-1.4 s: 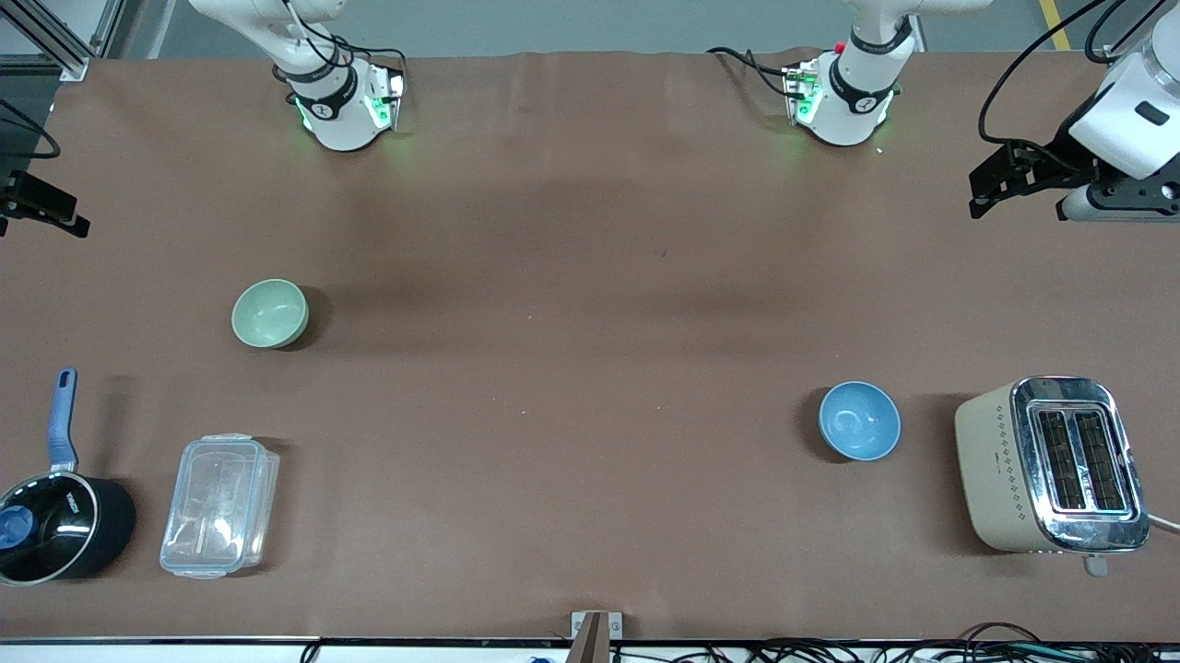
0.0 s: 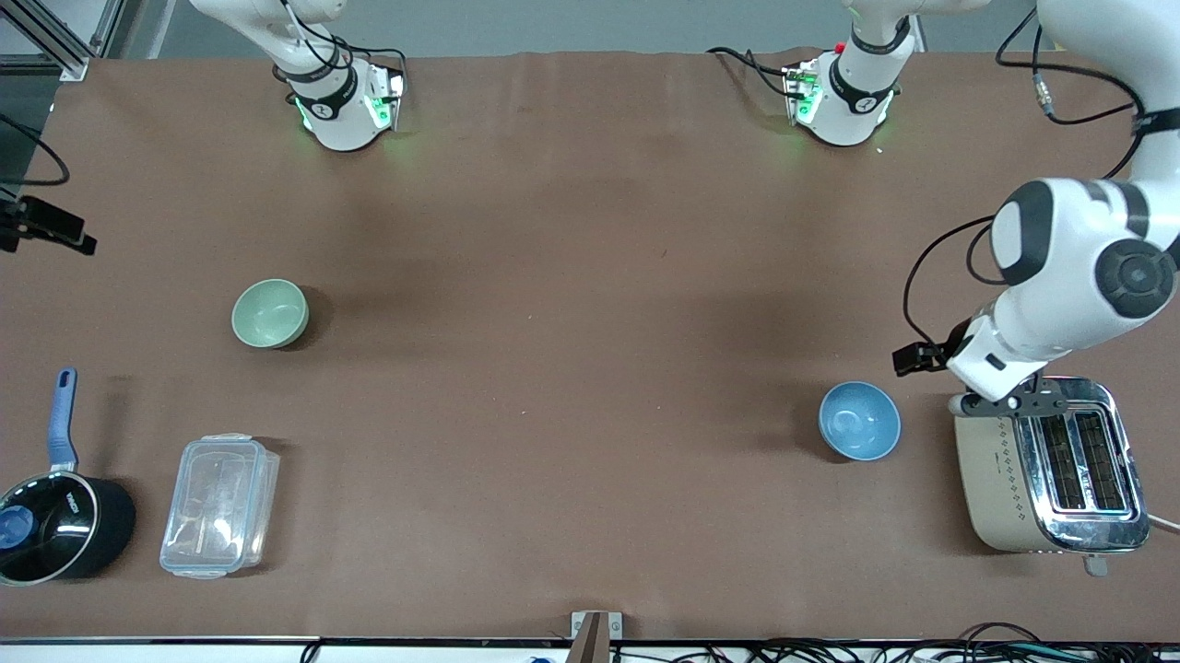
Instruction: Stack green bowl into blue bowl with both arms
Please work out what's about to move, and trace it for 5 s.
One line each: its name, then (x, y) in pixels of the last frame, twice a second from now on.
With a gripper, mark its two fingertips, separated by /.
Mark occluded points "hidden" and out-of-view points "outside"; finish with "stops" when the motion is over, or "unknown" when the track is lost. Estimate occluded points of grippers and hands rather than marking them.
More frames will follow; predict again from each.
green bowl: (269, 313) (269, 313) (269, 313) (269, 313) (269, 313) (269, 313) (270, 314) (271, 315) (289, 320) (322, 328) (416, 335)
blue bowl: (859, 420) (859, 420) (859, 420) (828, 423) (733, 405) (617, 360) (564, 337) (548, 331) stops
robot's left gripper: (901, 371)/(960, 370) (879, 405)/(928, 406) (883, 419)/(912, 420) (882, 425)/(885, 425) (771, 409)/(773, 408) (648, 349)/(651, 349) (580, 325)/(583, 324) (576, 355)/(605, 345) (756, 398)/(817, 384) (905, 372)/(976, 360) (967, 324)/(1047, 316)
robot's right gripper: (21, 247)/(92, 249) (108, 305)/(166, 307) (138, 328)/(190, 330) (175, 326)/(223, 328) (192, 328)/(238, 330) (206, 322)/(245, 323) (225, 315)/(249, 316) (238, 315)/(240, 315) (239, 312)/(241, 312) (281, 321)/(283, 321) (382, 329)/(383, 330)

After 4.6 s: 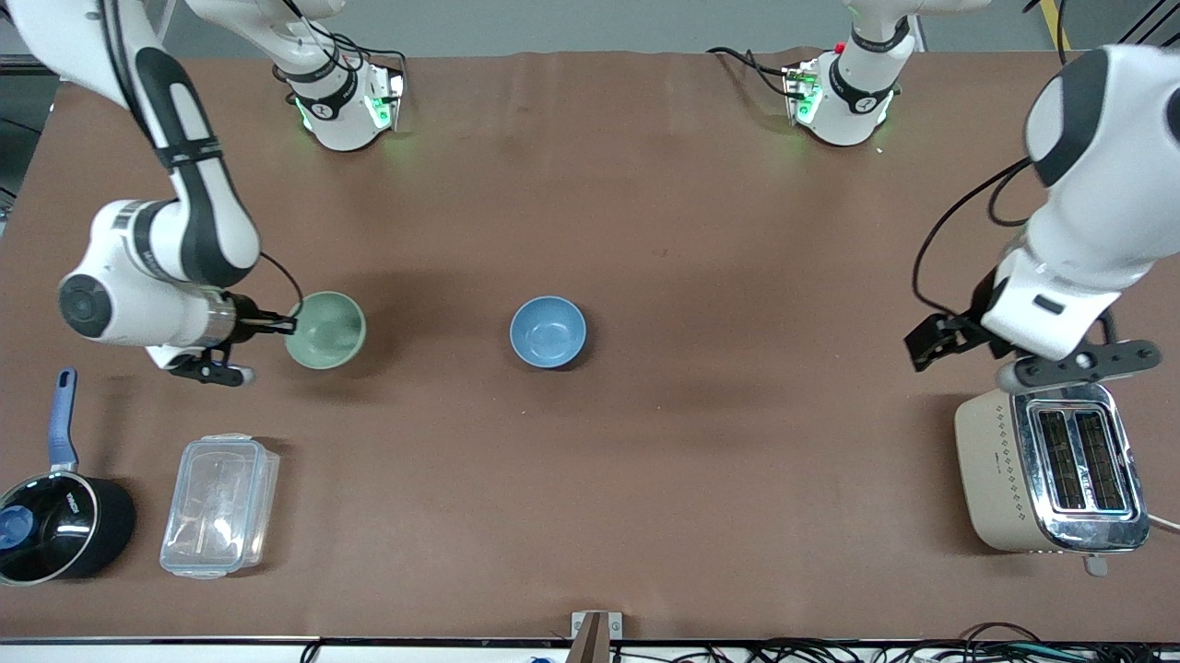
green bowl: (326, 330) (430, 336) (500, 327) (537, 331) (543, 331) stops
robot's left gripper: (918, 366)/(990, 354) (970, 319)/(1050, 312) (1014, 264)/(1095, 259) (1018, 248)/(1099, 243) (1012, 248)/(1091, 243) (983, 246)/(1061, 245) (982, 245)/(1060, 245) (982, 246)/(1060, 246) (983, 246)/(1061, 246) (998, 242)/(1078, 241) (1002, 232)/(1082, 230)
robot's right gripper: (292, 323)/(294, 324) (396, 327)/(398, 328) (471, 314)/(473, 315) (505, 320)/(507, 321) (507, 323)/(512, 324) (500, 308)/(530, 314) (324, 326)/(376, 341) (203, 324)/(257, 339) (121, 305)/(179, 319) (30, 265)/(95, 279) outside/(62, 246)

